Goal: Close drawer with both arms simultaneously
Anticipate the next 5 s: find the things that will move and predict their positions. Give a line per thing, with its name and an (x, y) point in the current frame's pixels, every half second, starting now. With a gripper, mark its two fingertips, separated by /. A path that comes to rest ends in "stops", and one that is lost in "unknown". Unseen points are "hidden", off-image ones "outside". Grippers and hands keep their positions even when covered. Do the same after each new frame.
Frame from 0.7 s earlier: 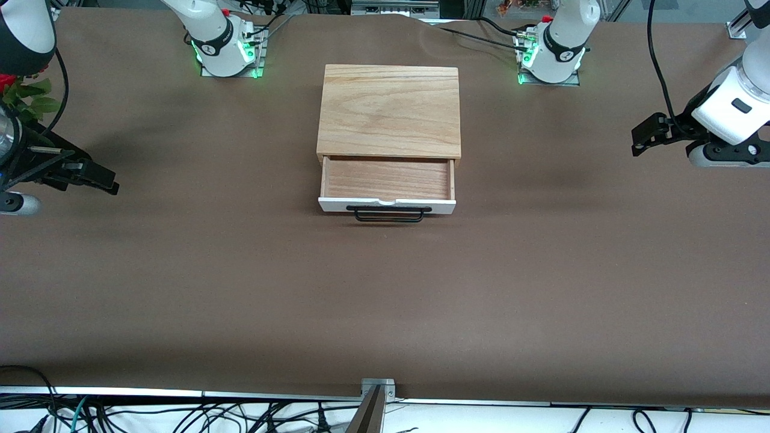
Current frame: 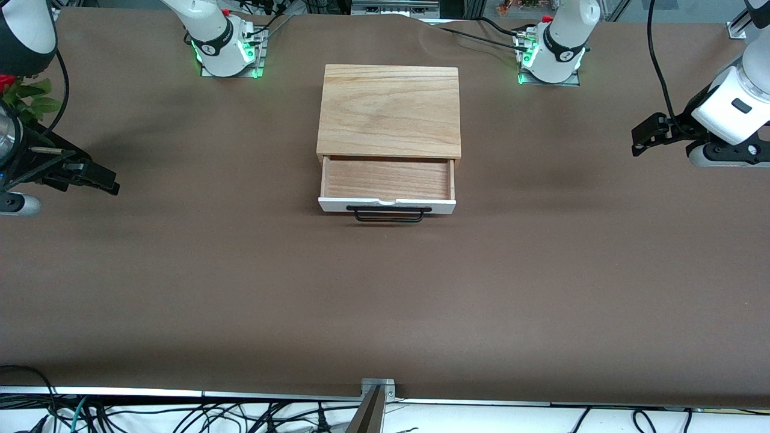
robot's left gripper: (634, 152)/(684, 152) (634, 152)/(684, 152) (634, 152)/(683, 152) (634, 153)/(683, 151) (633, 153)/(683, 151) (616, 158)/(662, 158) (562, 192)/(599, 193) (478, 220)/(512, 220) (425, 224)/(457, 224) (416, 221)/(447, 221) (414, 205)/(446, 206)
robot's right gripper: (70, 188)/(117, 192) (73, 189)/(118, 193) (72, 190)/(118, 194) (72, 190)/(118, 194) (72, 190)/(118, 194) (143, 219)/(184, 217) (254, 252)/(291, 244) (297, 242)/(331, 232) (318, 231)/(351, 222) (320, 221)/(353, 212) (321, 212)/(353, 203)

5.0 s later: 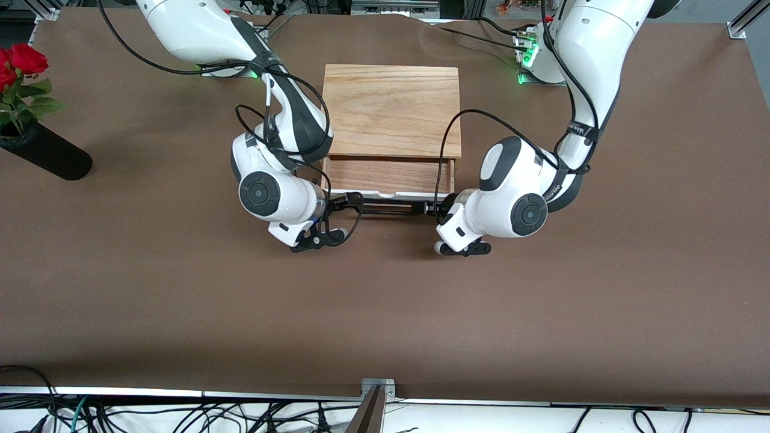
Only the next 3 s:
wooden drawer with white front and black handle: (387, 162) (388, 149) (388, 135) stops
robot's left gripper: (414, 206)/(446, 207) (419, 185)/(451, 188) (418, 164)/(449, 169) (423, 166)/(455, 171) (493, 199)/(527, 200) (578, 166)/(627, 168) (634, 138)/(685, 136)
robot's right gripper: (320, 213)/(352, 204) (324, 198)/(356, 189) (321, 178)/(352, 168) (317, 176)/(348, 166) (281, 215)/(316, 205) (191, 234)/(233, 231) (97, 211)/(142, 216)

